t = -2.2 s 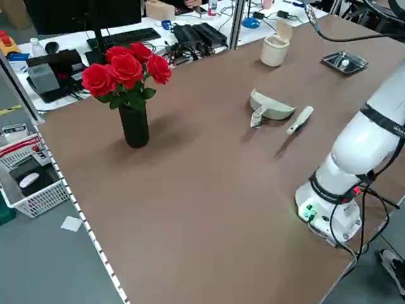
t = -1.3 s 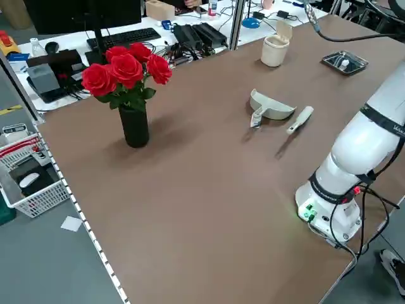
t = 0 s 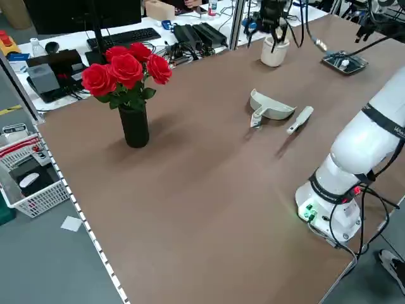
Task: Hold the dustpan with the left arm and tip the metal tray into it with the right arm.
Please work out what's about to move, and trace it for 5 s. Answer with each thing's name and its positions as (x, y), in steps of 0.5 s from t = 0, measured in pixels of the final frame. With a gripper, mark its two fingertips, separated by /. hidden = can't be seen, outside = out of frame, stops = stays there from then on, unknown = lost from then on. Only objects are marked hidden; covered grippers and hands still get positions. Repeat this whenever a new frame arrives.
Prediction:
pale dustpan: (270, 108) (270, 108) (270, 108) (270, 108) (270, 107) (270, 107) (273, 103) (278, 96) (286, 92) (295, 89) (303, 88)
shiny metal tray: (344, 62) (344, 62) (344, 62) (344, 62) (343, 62) (343, 63) (342, 56) (342, 46) hidden hidden hidden
small white ball: (345, 63) (345, 63) (345, 63) (345, 63) (344, 63) (343, 63) (343, 57) (344, 46) hidden hidden hidden
left gripper: (248, 47)/(272, 53) (249, 70)/(271, 75) (250, 92)/(270, 97) (251, 102)/(268, 108) (253, 105)/(266, 110) (254, 108)/(263, 112) (258, 104)/(265, 108) (262, 96)/(269, 99) (271, 92)/(277, 94) (282, 90)/(289, 93) (291, 90)/(297, 93)
right gripper: (356, 42)/(365, 41) (354, 51)/(361, 51) (351, 59)/(356, 61) (349, 62)/(353, 65) (348, 61)/(352, 65) (347, 61)/(351, 64) (348, 55)/(351, 58) (349, 44)/(352, 47) (351, 40)/(354, 43) (352, 41)/(355, 44) (353, 45)/(356, 48)

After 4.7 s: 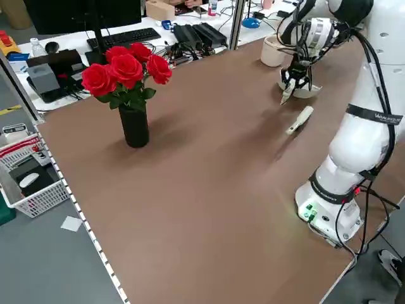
pale dustpan: (299, 87) (306, 88) (313, 89) stops
left gripper: (286, 89)/(293, 92) (294, 90)/(300, 93) (302, 91)/(308, 94) stops
right gripper: (352, 41)/(356, 44) (353, 48)/(356, 51) (353, 55)/(356, 58) (352, 59)/(355, 62) (351, 60)/(354, 63) (350, 60)/(353, 63) (349, 60)/(352, 63) (348, 59)/(351, 62) (348, 58)/(351, 61) (347, 57)/(350, 60) (347, 53)/(350, 56)

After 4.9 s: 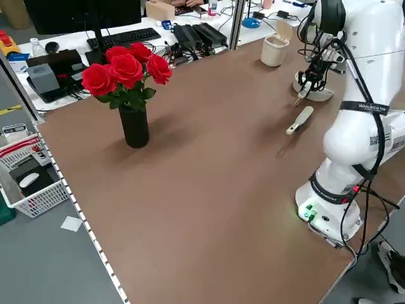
pale dustpan: (313, 89) (313, 89) (310, 82) (308, 75) (305, 68) (291, 59) (278, 50) (267, 41) (258, 32) (261, 24) (263, 19)
shiny metal tray: (339, 61) (339, 58) (342, 47) (345, 35) (349, 24) (344, 25) (343, 34) (344, 47) (345, 58) (344, 62) (344, 62)
left gripper: (302, 91)/(308, 94) (302, 91)/(308, 94) (298, 82)/(305, 85) (295, 74)/(301, 77) (291, 65)/(298, 69) (279, 58)/(286, 61) (269, 49)/(277, 53) (262, 41)/(270, 43) (256, 32)/(265, 34) (260, 20)/(268, 23) (263, 16)/(269, 21)
right gripper: (347, 54)/(350, 57) (347, 51)/(350, 54) (350, 40)/(354, 43) (354, 30)/(357, 33) (358, 20)/(361, 23) (352, 22)/(355, 26) (351, 31)/(354, 34) (352, 44)/(355, 47) (353, 54)/(357, 57) (355, 54)/(363, 56) outside

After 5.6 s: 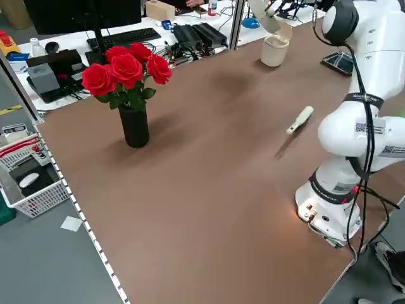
pale dustpan: (266, 14) (270, 11) (275, 8) (278, 5) (279, 6) (279, 10) (280, 13) (284, 14) (289, 16) (294, 17) (291, 29)
left gripper: (266, 11)/(271, 17) (270, 5)/(275, 12) (274, 1)/(278, 8) outside outside outside (283, 8)/(283, 16) (288, 10)/(289, 18) (293, 12)/(294, 20) (298, 13)/(300, 22) (291, 25)/(294, 33)

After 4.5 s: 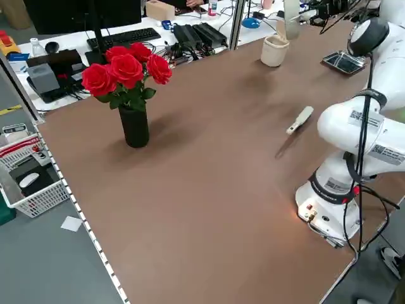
pale dustpan: (294, 17) (291, 29) (288, 40) (285, 54) (280, 71) (276, 88) (273, 99) (272, 103) stops
left gripper: (298, 13)/(300, 22) (291, 25)/(294, 33) (283, 37)/(288, 44) (276, 51)/(281, 57) (267, 69)/(273, 74) (259, 86)/(265, 91) (254, 98)/(262, 102) (254, 100)/(267, 107) (252, 85)/(269, 91) (249, 59)/(267, 62) (246, 32)/(265, 33)

